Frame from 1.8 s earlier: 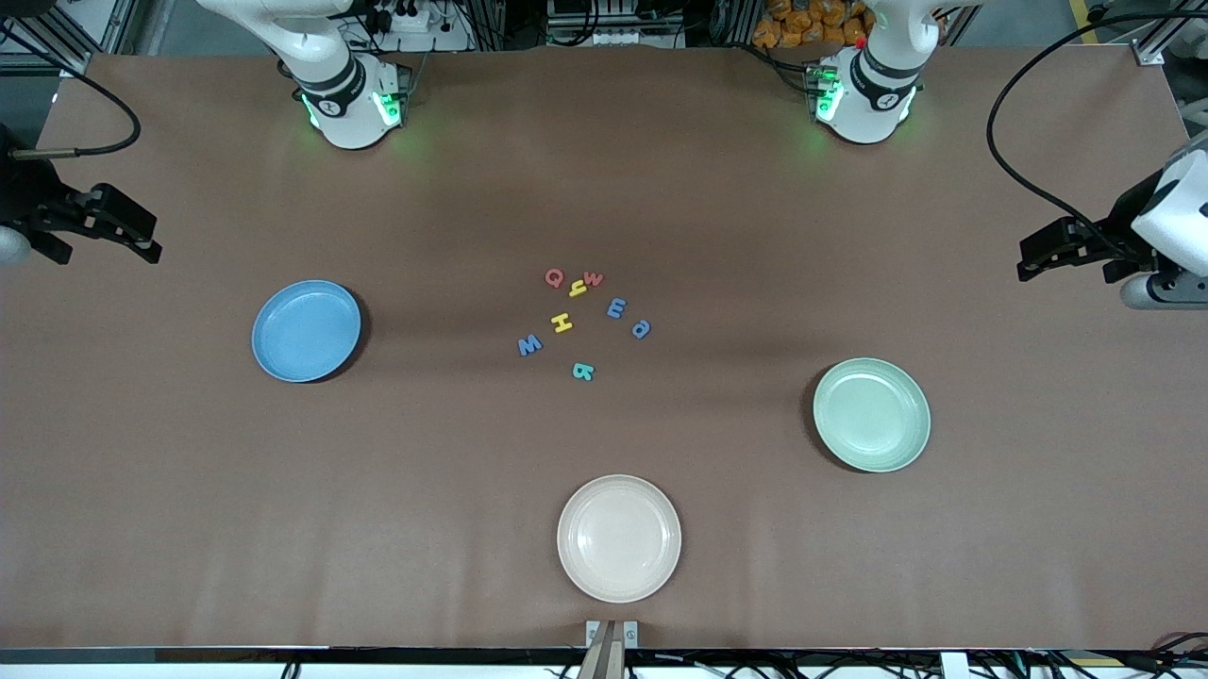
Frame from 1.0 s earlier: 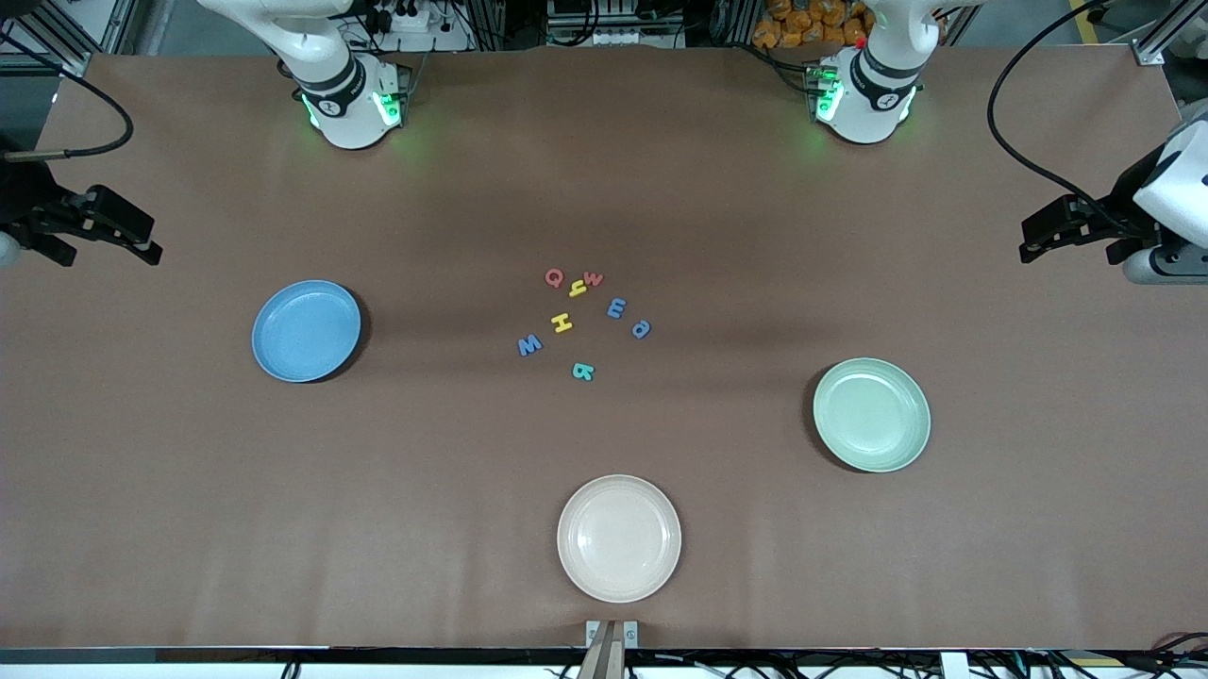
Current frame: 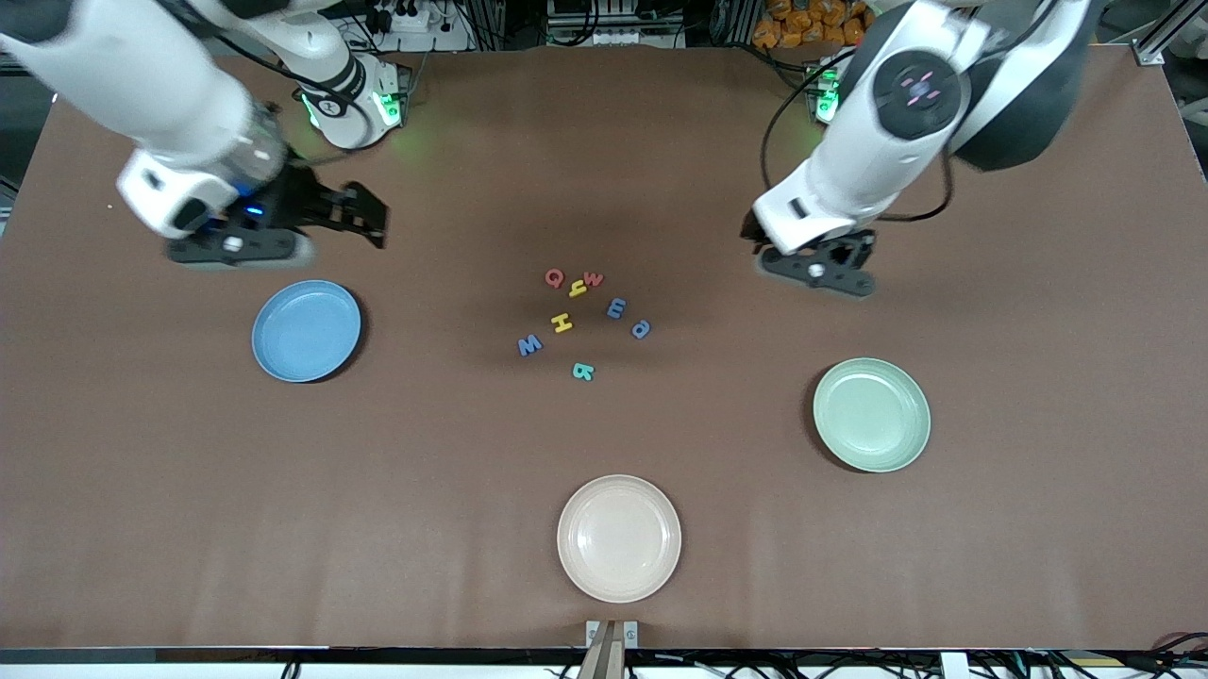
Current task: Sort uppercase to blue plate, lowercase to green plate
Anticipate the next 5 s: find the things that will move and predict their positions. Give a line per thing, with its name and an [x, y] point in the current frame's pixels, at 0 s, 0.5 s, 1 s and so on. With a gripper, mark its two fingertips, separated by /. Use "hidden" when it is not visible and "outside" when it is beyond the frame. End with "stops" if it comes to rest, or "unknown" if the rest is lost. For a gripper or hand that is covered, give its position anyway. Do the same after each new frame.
robot's left gripper: [755, 252]/[819, 269] [703, 278]/[757, 300] [697, 288]/[750, 309] [691, 296]/[742, 317] [675, 309]/[722, 331] [648, 296]/[693, 316] [639, 299]/[678, 317] [638, 310]/[672, 328] [641, 315]/[670, 331] stops
robot's right gripper: [314, 245]/[384, 242] [433, 244]/[497, 249] [482, 297]/[539, 295] [506, 322]/[552, 304] [512, 341]/[548, 324] [500, 351]/[535, 334] [503, 355]/[537, 339] [505, 354]/[539, 339] [509, 351]/[543, 336] [514, 352]/[540, 341] [519, 351]/[538, 343]

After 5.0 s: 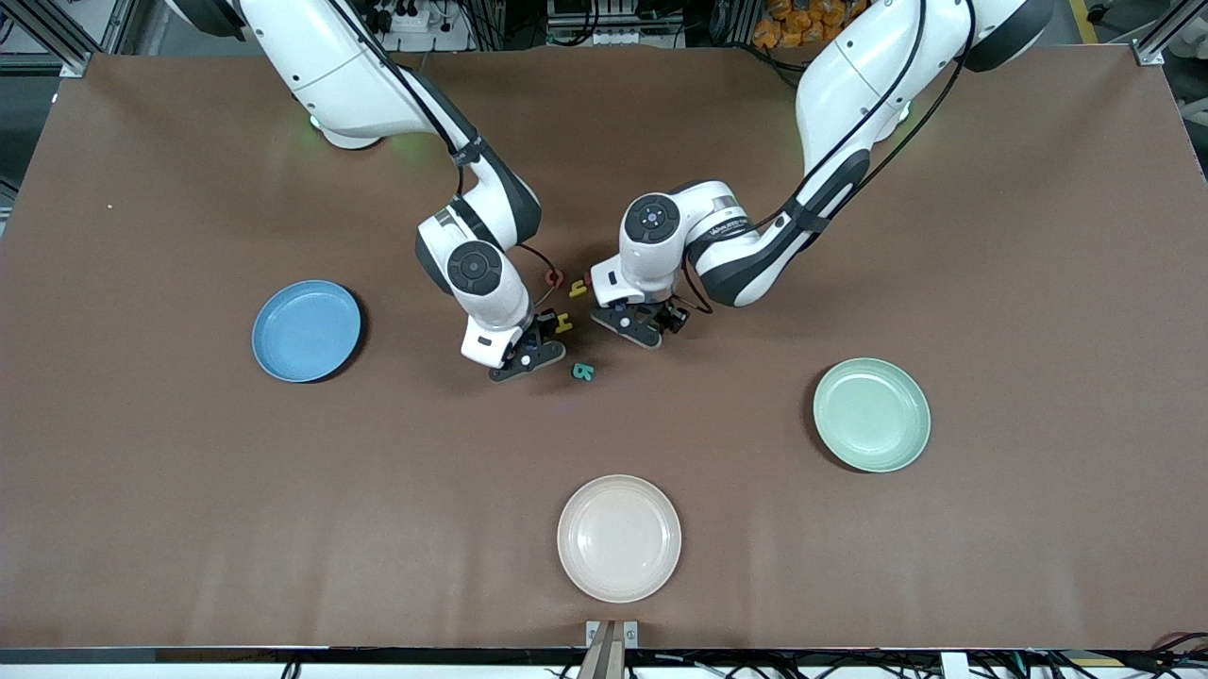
robot's left gripper: [633, 314]/[661, 329] [633, 317]/[660, 331] [636, 324]/[661, 336] [632, 325]/[656, 337] [631, 325]/[655, 337] [631, 328]/[653, 339] [630, 332]/[650, 342] [634, 338]/[646, 344] [720, 353]/[734, 359] [848, 370]/[863, 376] [872, 383]/[889, 389]
robot's right gripper: [519, 351]/[538, 343] [500, 362]/[518, 352] [422, 375]/[441, 362] [345, 351]/[364, 338] [330, 325]/[348, 312] [322, 334]/[359, 307] [353, 344]/[398, 321] [438, 302]/[486, 292] [502, 294]/[549, 285] [530, 304]/[569, 290] [542, 321]/[579, 307]

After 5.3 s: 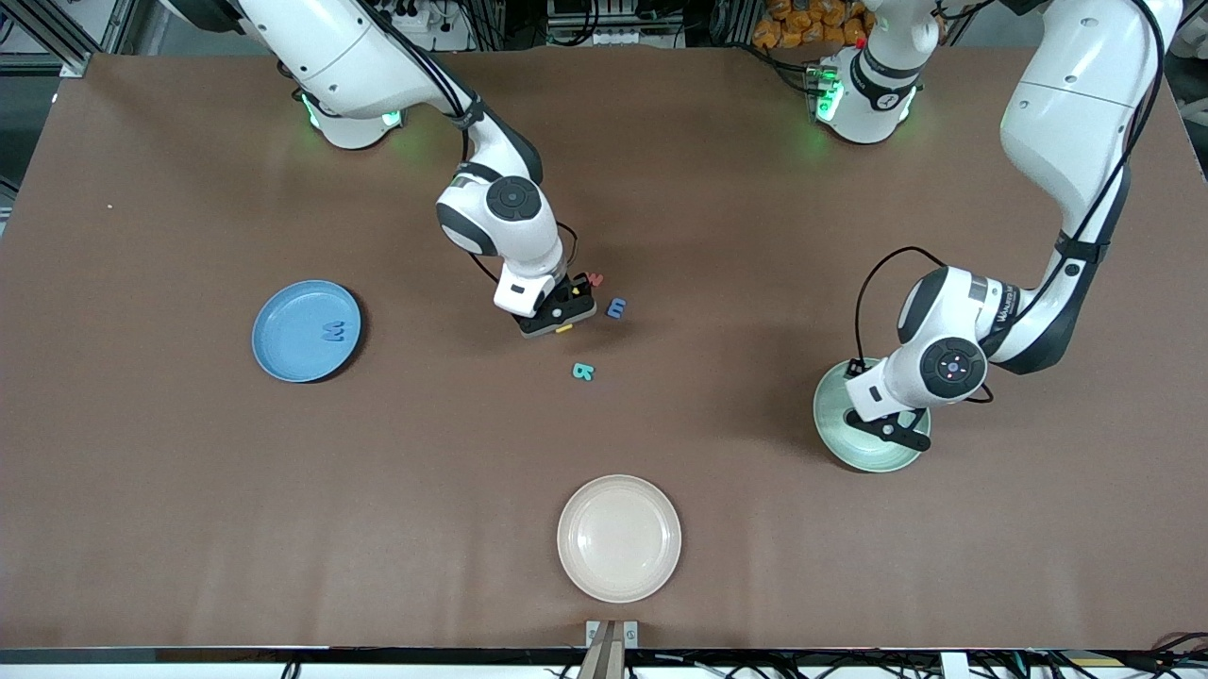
yellow letter H: [561, 323] [561, 323] [561, 323] [559, 324] [557, 326] hidden hidden hidden hidden hidden [315, 341]
robot's left gripper: [859, 381]/[897, 394] [814, 369]/[864, 385] [769, 356]/[821, 367] [721, 335]/[773, 344] [712, 330]/[763, 339] [679, 313]/[729, 323] [617, 294]/[658, 310] [606, 300]/[639, 315] [597, 307]/[627, 320] stops
robot's right gripper: [541, 328]/[575, 315] [545, 329]/[573, 318] [545, 329]/[573, 318] [550, 330]/[567, 323] [548, 334]/[564, 327] [486, 369]/[503, 361] [380, 380]/[398, 370] [303, 353]/[319, 342] [298, 343]/[318, 330] [288, 348]/[334, 324] [284, 344]/[335, 326]

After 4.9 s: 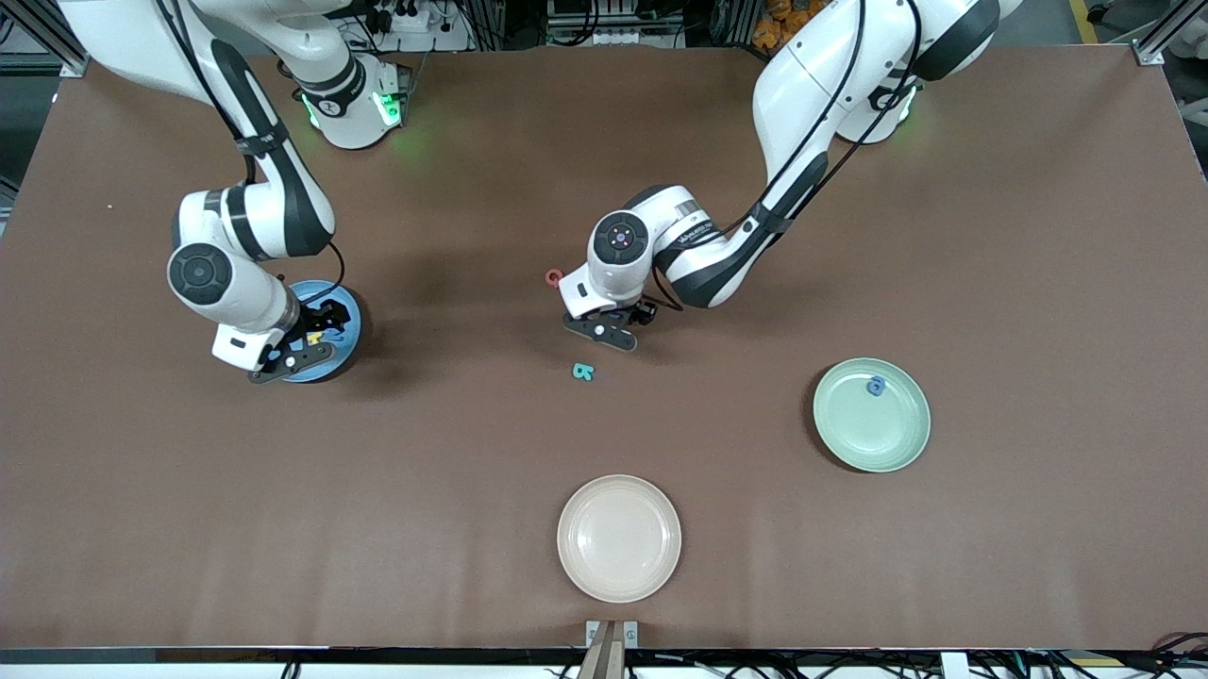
robot's left gripper: [599, 308]/[628, 319] [600, 305]/[624, 314] [623, 318]/[636, 322] [715, 352]/[730, 356] [820, 374]/[834, 379] [859, 380]/[874, 385] [867, 389]/[881, 393] [857, 386]/[890, 397] [839, 382]/[889, 400] [810, 375]/[859, 394] [762, 363]/[811, 378]
robot's right gripper: [288, 346]/[338, 327] [294, 342]/[347, 327] [321, 331]/[376, 319] [388, 319]/[442, 314] [446, 305]/[497, 303] [492, 283]/[541, 280] [519, 272]/[567, 266] [525, 277]/[571, 271] [530, 279]/[569, 271] [534, 280]/[563, 274] [541, 280]/[560, 276]

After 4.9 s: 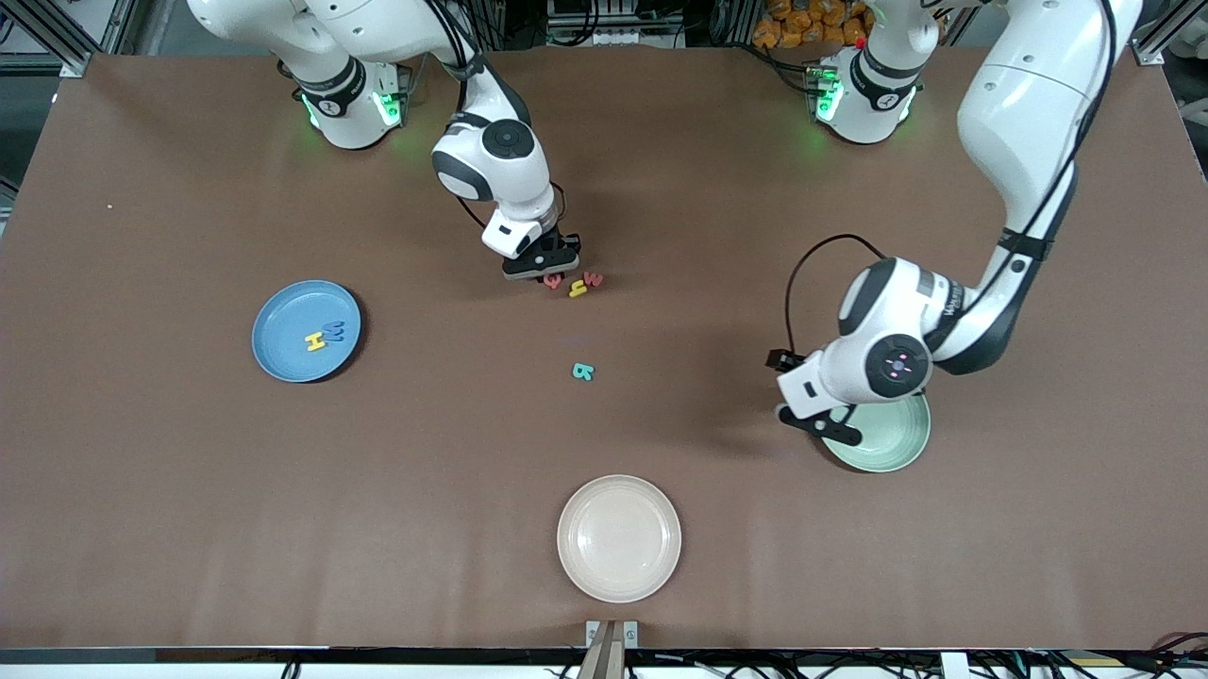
red letter Q: [551, 279] [548, 282] [528, 296] [487, 321] hidden [317, 306] [312, 303] hidden hidden hidden [309, 302]
robot's left gripper: [776, 367]/[826, 383] [727, 349]/[777, 362] [689, 328]/[738, 344] [658, 308]/[705, 329] [616, 291]/[657, 319] [596, 288]/[630, 322] [581, 270]/[610, 304] [578, 272]/[602, 301] [571, 278]/[591, 304] [565, 279]/[585, 305] [563, 276]/[582, 301]
robot's right gripper: [540, 280]/[561, 276] [542, 280]/[560, 276] [518, 296]/[535, 293] [435, 323]/[453, 317] [344, 332]/[362, 323] [299, 308]/[317, 297] [295, 308]/[336, 285] [315, 330]/[359, 311] [346, 344]/[393, 330] [362, 355]/[411, 343] [386, 356]/[435, 344]

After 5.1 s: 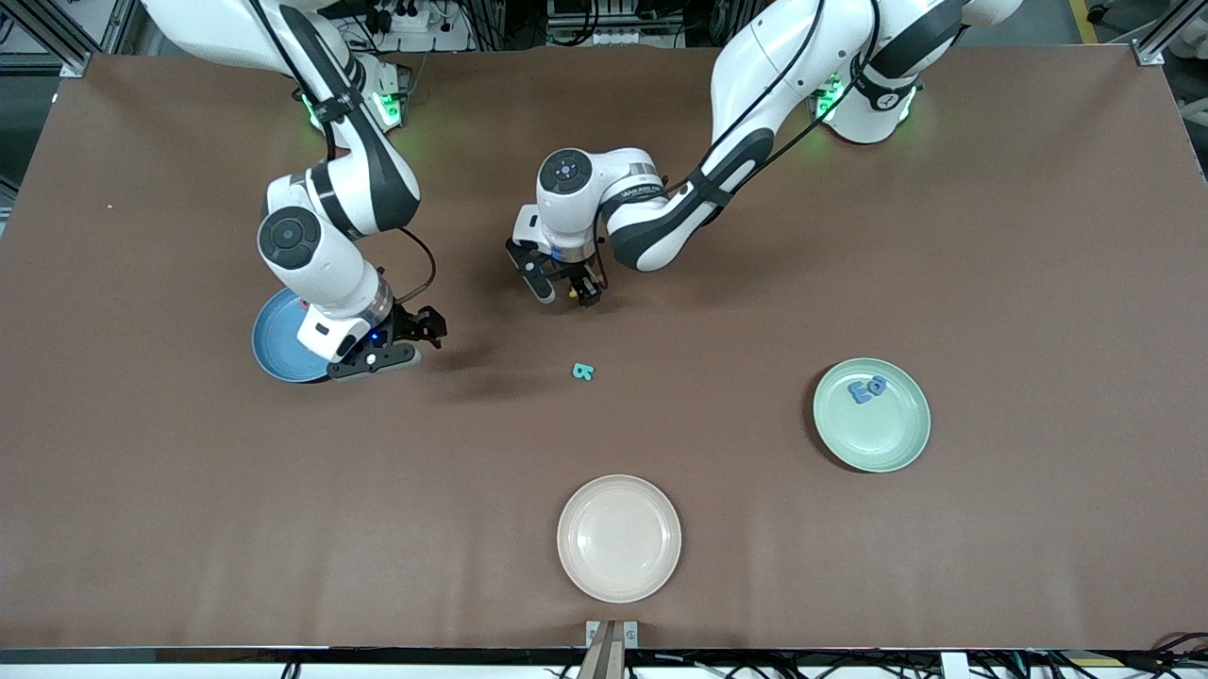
robot's left gripper: [564, 276]/[582, 301] [567, 279]/[583, 302] [568, 280]/[583, 301] [573, 288]/[580, 297] [598, 306]/[607, 315] [722, 345]/[737, 350] [841, 377]/[856, 381] [856, 381]/[870, 385] [844, 378]/[881, 389] stops
robot's right gripper: [386, 356]/[435, 344] [386, 355]/[438, 343] [387, 355]/[438, 343] [387, 355]/[438, 343] [389, 355]/[440, 343] [429, 357]/[480, 341] [515, 353]/[565, 340] [566, 355]/[613, 347] [567, 370]/[612, 363] [562, 374]/[605, 368] [566, 374]/[601, 370]

